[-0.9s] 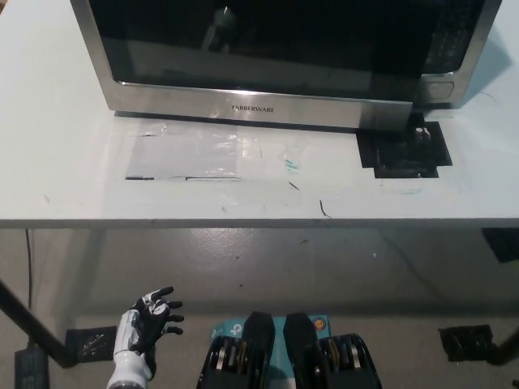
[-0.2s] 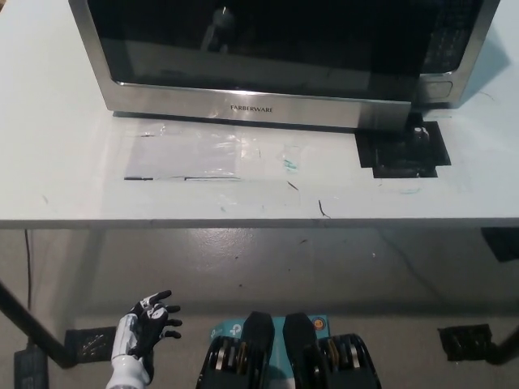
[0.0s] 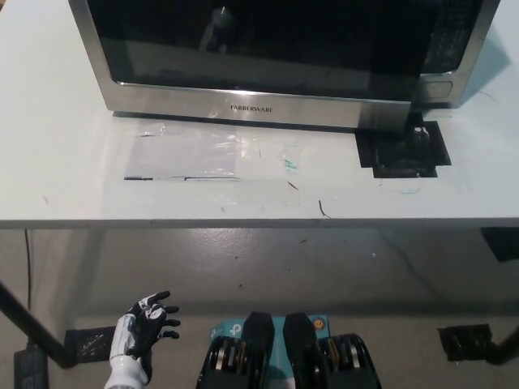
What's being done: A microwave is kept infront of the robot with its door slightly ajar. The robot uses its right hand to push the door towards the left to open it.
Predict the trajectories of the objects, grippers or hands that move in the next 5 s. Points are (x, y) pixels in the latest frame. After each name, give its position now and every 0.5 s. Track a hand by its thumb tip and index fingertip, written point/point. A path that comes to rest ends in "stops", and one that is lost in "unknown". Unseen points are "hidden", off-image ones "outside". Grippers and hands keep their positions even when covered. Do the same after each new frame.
microwave door with steel frame and dark glass: (253, 53) (253, 53) (253, 53) (253, 53) (252, 56) (246, 65) (238, 82) (224, 108) (187, 146) (140, 165) (108, 177)
right robot hand: outside outside outside outside (426, 47)/(442, 18) (416, 86)/(431, 53) (392, 157)/(404, 109) (356, 219)/(359, 176) (282, 287)/(277, 264) (298, 289)/(294, 240) (411, 302)/(405, 262)

